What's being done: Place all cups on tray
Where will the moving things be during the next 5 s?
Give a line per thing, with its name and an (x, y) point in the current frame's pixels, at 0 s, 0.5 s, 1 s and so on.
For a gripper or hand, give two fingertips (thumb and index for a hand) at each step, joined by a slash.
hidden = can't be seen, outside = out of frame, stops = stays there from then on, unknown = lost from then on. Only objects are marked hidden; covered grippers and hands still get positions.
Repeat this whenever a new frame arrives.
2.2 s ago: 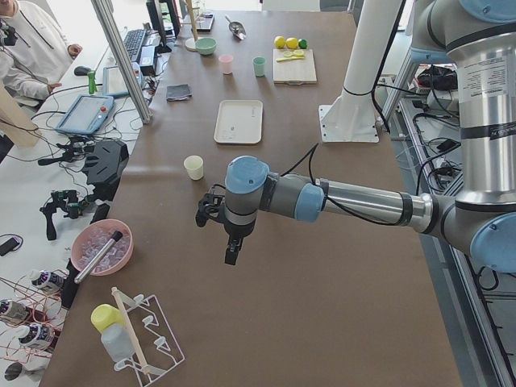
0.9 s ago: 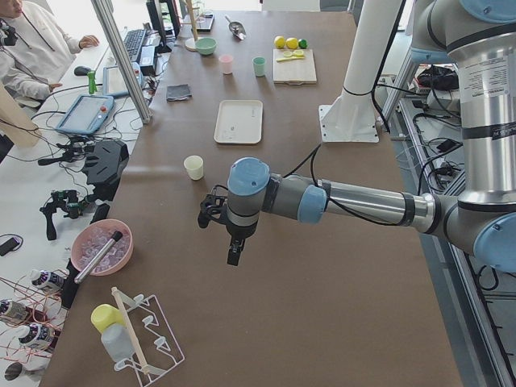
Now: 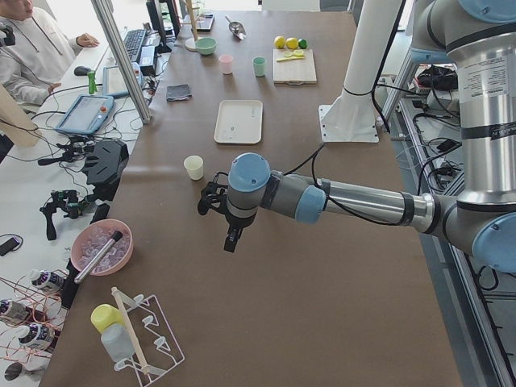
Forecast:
green cup: (259, 67) (259, 67) (259, 67) (259, 67) (259, 67) (259, 67) (255, 78) (249, 93) (249, 100) (249, 104) hidden
blue cup: hidden hidden hidden hidden hidden (260, 175) (260, 175) (260, 175) (260, 175) (259, 175) (256, 163)
left gripper: (228, 252)/(231, 247) (230, 248)/(232, 244) (230, 246)/(233, 242) (229, 245)/(232, 241) (230, 235)/(232, 231) (232, 213)/(233, 209) (243, 199)/(245, 194) (256, 186)/(257, 181) (258, 187)/(259, 179) (261, 184)/(262, 178) (259, 170)/(260, 166)
right gripper: outside outside (261, 43)/(261, 39) (259, 55)/(260, 52) (259, 62)/(259, 59) (259, 63)/(260, 59) (255, 74)/(256, 71) (250, 89)/(251, 86) (249, 96)/(250, 92) (246, 94)/(248, 89) (242, 83)/(245, 77)
hand on the left: (55, 85)/(61, 84) (56, 73)/(60, 76) (60, 66)/(63, 71) (69, 66)/(73, 71) (72, 64)/(77, 70) (68, 63)/(73, 69) (59, 73)/(63, 78) (50, 85)/(53, 89) (60, 76)/(63, 81) stops
hand on the right: (89, 43)/(98, 44) (84, 41)/(89, 43) (80, 44)/(84, 46) (80, 53)/(84, 56) (81, 58)/(84, 62) (81, 58)/(84, 62) (81, 58)/(84, 62) (81, 58)/(84, 62) (81, 58)/(84, 62) (81, 58)/(84, 62) (72, 51)/(73, 53)

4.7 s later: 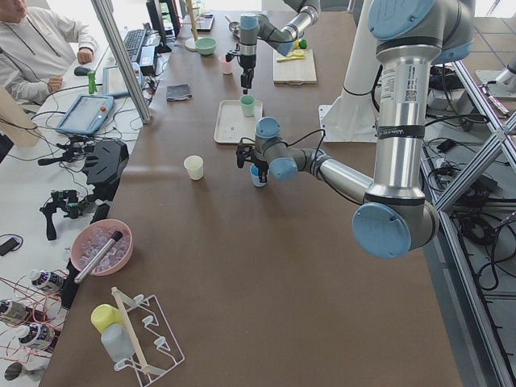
pink cup: (226, 64) (226, 64) (226, 64) (226, 64) (226, 64) (226, 64) (225, 71) (223, 79) (225, 89) (227, 98) (229, 107)
blue cup: (259, 175) (253, 152) (247, 129) (246, 125) (247, 125) (247, 125) hidden hidden hidden hidden (248, 125)
left gripper: (263, 182)/(264, 178) (256, 158)/(257, 154) (249, 134)/(250, 130) (249, 128)/(250, 124) (250, 127)/(251, 123) (245, 127)/(248, 120) (225, 145)/(228, 138) (202, 165)/(204, 159) (197, 170)/(199, 163) (192, 174)/(195, 168) (188, 178)/(191, 172)
right gripper: (244, 94)/(248, 88) (239, 72)/(242, 66) (234, 50)/(237, 45) (229, 51)/(233, 45) (225, 56)/(228, 49) (228, 60)/(231, 57) (226, 68)/(229, 66) (224, 76)/(227, 75) (223, 80)/(227, 77) (222, 85)/(228, 80) (220, 89)/(228, 82)
hand on the right: (81, 58)/(84, 62) (64, 43)/(63, 44) (47, 28)/(42, 26) (36, 18)/(30, 14) (26, 9)/(20, 3) (27, 9)/(21, 5) (27, 10)/(21, 6) (27, 10)/(21, 6) (26, 11)/(20, 7) stops

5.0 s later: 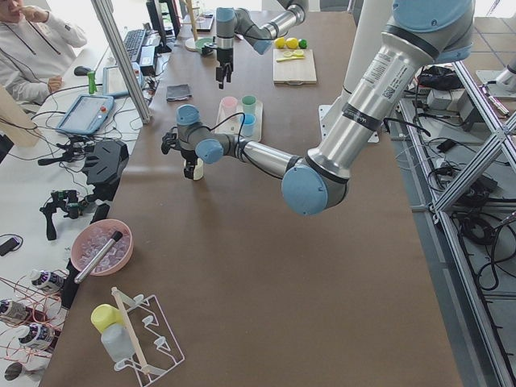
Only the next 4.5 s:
cream cup: (193, 168) (198, 149) (203, 131) (218, 126) (226, 123) hidden hidden hidden hidden (226, 123)
left gripper: (188, 178)/(191, 172) (194, 156)/(196, 151) (201, 135)/(202, 131) (217, 127)/(218, 122) (222, 134)/(221, 129) (214, 157)/(211, 151) (207, 181)/(201, 174) (212, 211)/(205, 207) (215, 226)/(209, 223) (217, 233)/(211, 230)
right gripper: (220, 89)/(228, 82) (220, 74)/(227, 68) (219, 61)/(226, 54) (220, 53)/(225, 48) (220, 49)/(225, 44) outside outside outside outside outside
hand on the right: (24, 15)/(18, 10) (25, 15)/(18, 10) (25, 15)/(18, 10) (21, 16)/(14, 9) (20, 16)/(13, 9) (21, 17)/(14, 9) (22, 17)/(16, 10) (42, 28)/(37, 21) (60, 39)/(59, 35) (75, 48)/(77, 49)

